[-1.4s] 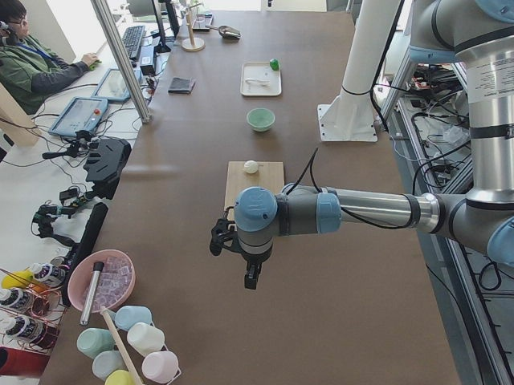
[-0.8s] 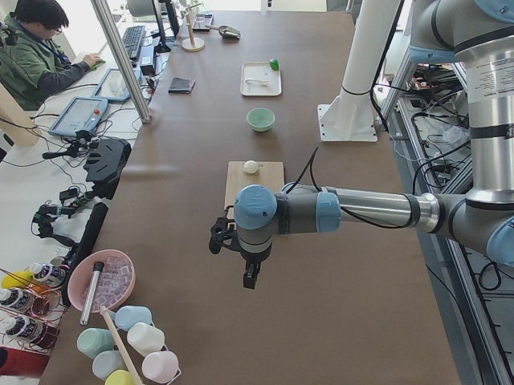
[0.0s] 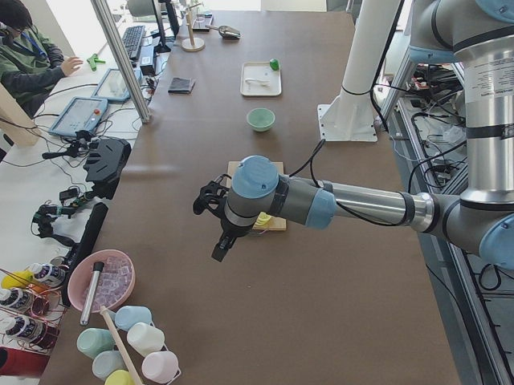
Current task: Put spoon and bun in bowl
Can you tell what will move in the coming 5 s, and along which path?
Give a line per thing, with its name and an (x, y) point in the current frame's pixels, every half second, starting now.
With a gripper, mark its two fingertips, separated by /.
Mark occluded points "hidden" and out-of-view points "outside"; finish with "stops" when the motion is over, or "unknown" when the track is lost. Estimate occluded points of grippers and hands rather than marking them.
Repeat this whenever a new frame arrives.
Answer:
white spoon: (259, 82) (259, 82) (259, 82) (259, 82) (259, 82) (259, 82) (258, 82) (257, 86) (255, 89) (255, 95) (260, 107)
robot's left gripper: (218, 255)/(235, 230) (205, 249)/(223, 225) stops
robot's right gripper: (257, 0)/outside outside (251, 20)/(249, 14) (252, 55)/(253, 48) (251, 81)/(253, 74) (251, 85)/(253, 79) (251, 84)/(253, 79) (252, 84)/(252, 83) (247, 87)/(248, 86) (246, 96)/(247, 95) (251, 108)/(253, 107)

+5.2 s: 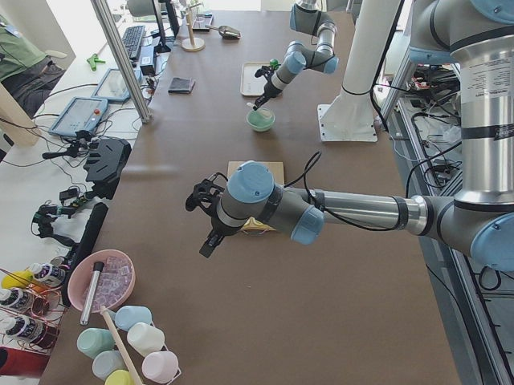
white bun: hidden hidden hidden (251, 167) (251, 167) (248, 161) (244, 153) (241, 145) (251, 129) (257, 118) hidden
robot's left gripper: (207, 251)/(224, 227) (209, 242)/(225, 217) (222, 207)/(234, 185) (235, 183)/(245, 164) (244, 178)/(252, 163) (248, 173)/(255, 161) (245, 168)/(248, 164) (242, 146)/(243, 143) (251, 117)/(252, 115) (255, 112)/(258, 102) (253, 117)/(258, 100)
robot's right gripper: (253, 110)/(255, 109) (249, 103)/(256, 98) (238, 79)/(244, 71) (232, 53)/(232, 45) (233, 38)/(231, 31) (231, 28)/(228, 22) (230, 24)/(227, 19) (234, 14)/(230, 9) (244, 9)/(241, 4) stops

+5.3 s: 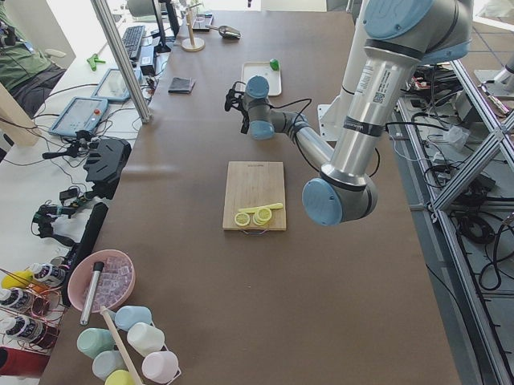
robot's left gripper: (244, 131)/(249, 114) (217, 172)/(226, 154) (198, 224)/(215, 204) (228, 295)/(243, 267) (235, 313)/(249, 283) (232, 306)/(247, 277) stops
robot's right gripper: (249, 9)/(248, 3) (256, 11)/(256, 5) (258, 12)/(257, 5) (264, 10)/(262, 3) stops

